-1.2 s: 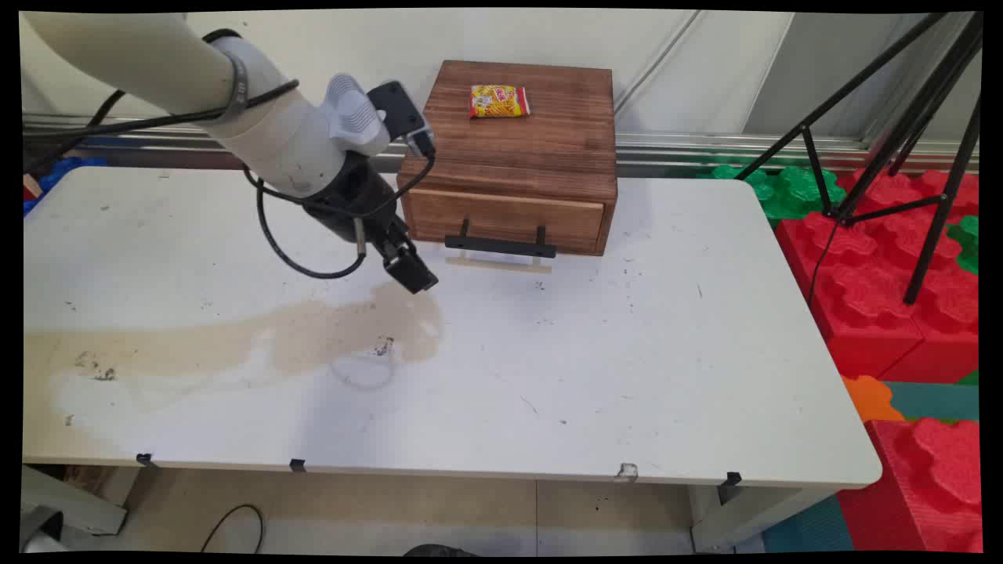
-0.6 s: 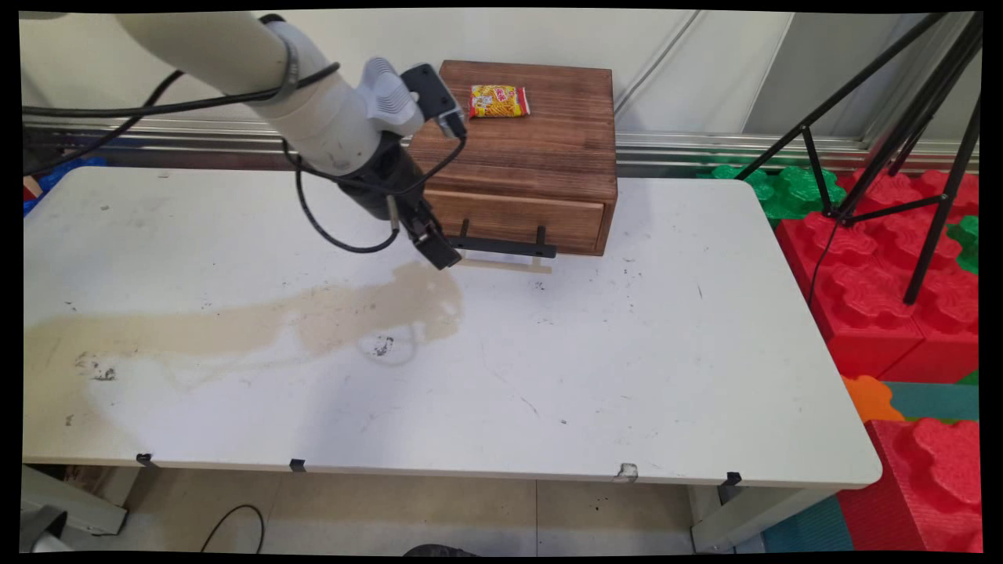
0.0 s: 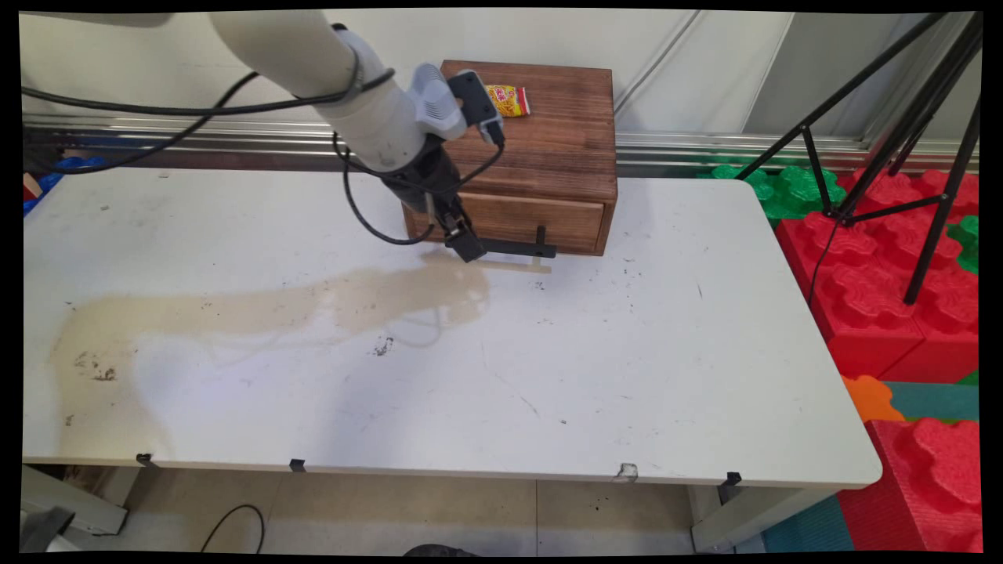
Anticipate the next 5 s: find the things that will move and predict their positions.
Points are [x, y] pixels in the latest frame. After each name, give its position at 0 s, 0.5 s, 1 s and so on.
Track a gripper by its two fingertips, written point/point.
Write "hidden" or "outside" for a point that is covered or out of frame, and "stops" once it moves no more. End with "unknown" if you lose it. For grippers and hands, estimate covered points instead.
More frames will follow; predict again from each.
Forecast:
wooden drawer with black handle: [514, 166] [514, 166] [514, 166] [514, 168] [513, 173] [512, 184] [510, 198] [509, 211] [507, 225] [504, 240] [503, 254]
blue box: hidden hidden hidden hidden hidden hidden hidden [529, 213] [528, 226] [526, 239] [523, 252]
orange and green snack packet: hidden hidden hidden hidden hidden hidden hidden hidden [482, 193] [480, 204] [478, 215]
black robot gripper: [475, 257]/[459, 226] [488, 266]/[474, 231] [500, 277]/[488, 238] [507, 290]/[496, 245] [510, 303]/[499, 255] [510, 318]/[499, 268] [507, 338]/[497, 285] [501, 358]/[492, 302] [495, 378]/[487, 319] [488, 399]/[481, 337] [482, 420]/[476, 355]

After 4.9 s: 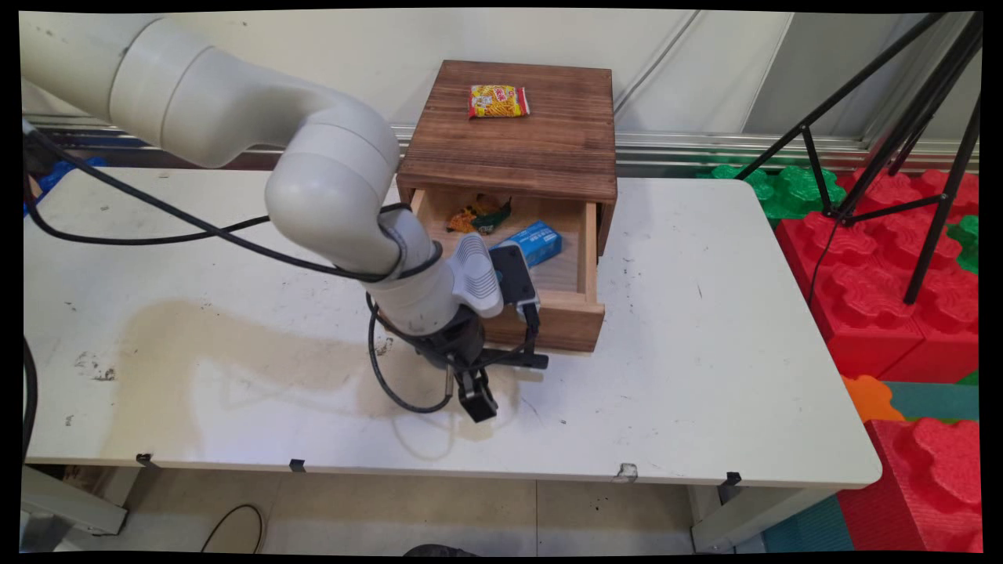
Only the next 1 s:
wooden drawer with black handle: [503, 252] [501, 267] [499, 282]
blue box: [523, 251] [522, 263] [521, 276]
orange and green snack packet: [478, 213] [476, 225] [474, 237]
black robot gripper: [483, 417]/[476, 352] [479, 439]/[474, 372] [475, 462]/[471, 392]

